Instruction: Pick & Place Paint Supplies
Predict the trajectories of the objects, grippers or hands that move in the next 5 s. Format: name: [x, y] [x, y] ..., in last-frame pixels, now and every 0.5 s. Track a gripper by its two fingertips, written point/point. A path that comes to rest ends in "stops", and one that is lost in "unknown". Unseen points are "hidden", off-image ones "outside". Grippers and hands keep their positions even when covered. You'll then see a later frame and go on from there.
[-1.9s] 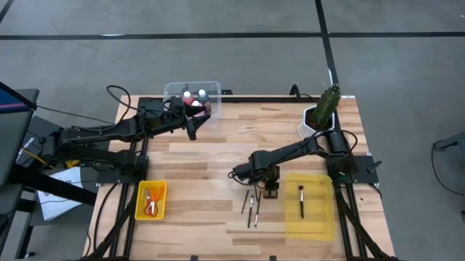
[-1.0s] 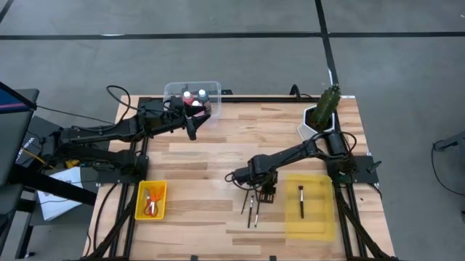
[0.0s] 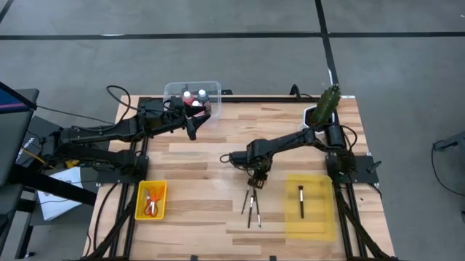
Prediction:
orange-handled scissors: [262, 171] [261, 167] [260, 167] [255, 157] [246, 141] [235, 134] [233, 127] [232, 129] [232, 131] stops
robot's left gripper: [206, 108]/[211, 115] [206, 108]/[210, 115] [206, 108]/[210, 115] [206, 108]/[211, 115] [208, 114]/[212, 120] [217, 129]/[221, 135] [227, 125]/[231, 129] [228, 130]/[232, 134] [229, 135]/[232, 139] stops
robot's right gripper: [263, 173]/[265, 168] [261, 165]/[263, 161] [261, 165]/[261, 164] [256, 162]/[256, 162] [252, 147]/[252, 147] [241, 134]/[241, 134] [240, 128]/[240, 128] [239, 128]/[239, 128] [237, 132]/[237, 132] [237, 133]/[237, 133] [235, 137]/[237, 134]

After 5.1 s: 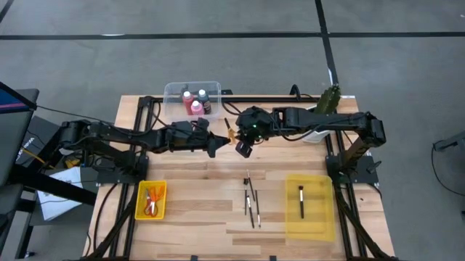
orange-handled scissors: [230, 133] [227, 146] [199, 166] [172, 185] [155, 196] [151, 199] stops
robot's left gripper: [230, 139]/[230, 139] [225, 153]/[225, 153] [196, 169]/[196, 169] [167, 194]/[167, 194] [147, 203]/[147, 203] [142, 204]/[142, 204] [143, 204]/[143, 204] [146, 207]/[147, 207] [148, 208]/[148, 209] stops
robot's right gripper: [235, 138]/[238, 134] [242, 135]/[247, 127] [246, 131]/[250, 124] [246, 131]/[251, 124] [246, 132]/[251, 125] [245, 132]/[250, 124] stops

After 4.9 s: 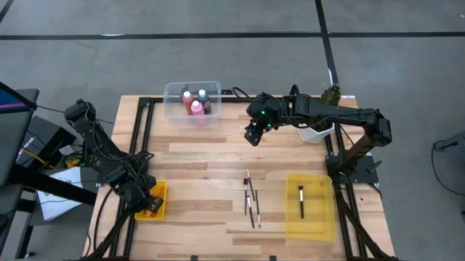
robot's left gripper: [147, 208]/[150, 209] [145, 204]/[148, 205] [146, 205]/[149, 207] [151, 215]/[152, 217] [168, 201]/[169, 202] [190, 160]/[191, 162] [198, 116]/[200, 119] [204, 113]/[205, 116] [205, 118]/[206, 121] [206, 120]/[207, 123] [206, 122]/[207, 124]
robot's right gripper: [245, 128]/[250, 121] [245, 129]/[250, 122] [245, 129]/[250, 122] [245, 129]/[249, 122] [247, 130]/[252, 123] [259, 135]/[263, 128] [265, 148]/[271, 142] [252, 155]/[259, 153] [242, 168]/[247, 168] stops

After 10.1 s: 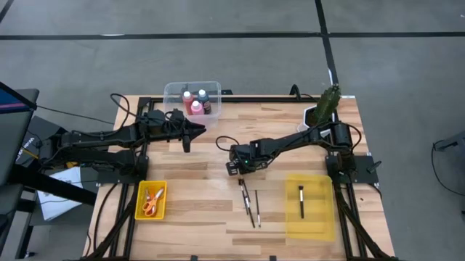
slender dark paintbrush: [245, 186] [241, 186] [246, 171] [250, 155] [257, 160] [276, 190] [307, 214] [322, 219] [315, 210] [311, 207] [306, 209]
robot's left gripper: [205, 127]/[206, 129] [207, 135]/[208, 137] [208, 140]/[208, 143] [208, 147]/[208, 150] stops
robot's right gripper: [240, 174]/[240, 174] [235, 174]/[235, 174] [237, 144]/[237, 144] [243, 117]/[243, 117] [247, 150]/[247, 150] [269, 169]/[269, 169] [303, 193]/[303, 193] [313, 199]/[313, 199] [309, 192]/[309, 192] [307, 191]/[307, 191] [302, 193]/[302, 193]

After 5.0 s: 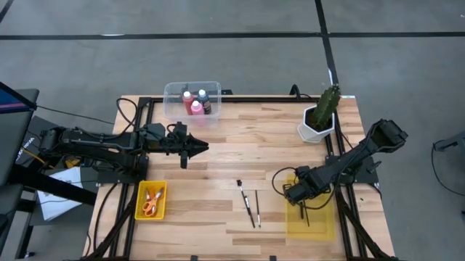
robot's left gripper: [209, 145]/[209, 148] [209, 145]/[209, 148] [209, 145]/[209, 148] [209, 145]/[209, 147] [209, 144]/[209, 147] [209, 145]/[209, 147] [209, 150]/[209, 153] [209, 136]/[209, 139] [176, 129]/[176, 133] [163, 136]/[162, 140] [172, 146]/[172, 147]
robot's right gripper: [302, 193]/[302, 193] [301, 192]/[302, 192] [302, 190]/[305, 190] [297, 177]/[299, 177] [285, 170]/[287, 170] [269, 162]/[271, 161] [256, 154]/[257, 153] [244, 163]/[246, 162] [222, 177]/[224, 177] [231, 177]/[234, 177] [235, 182]/[238, 181]

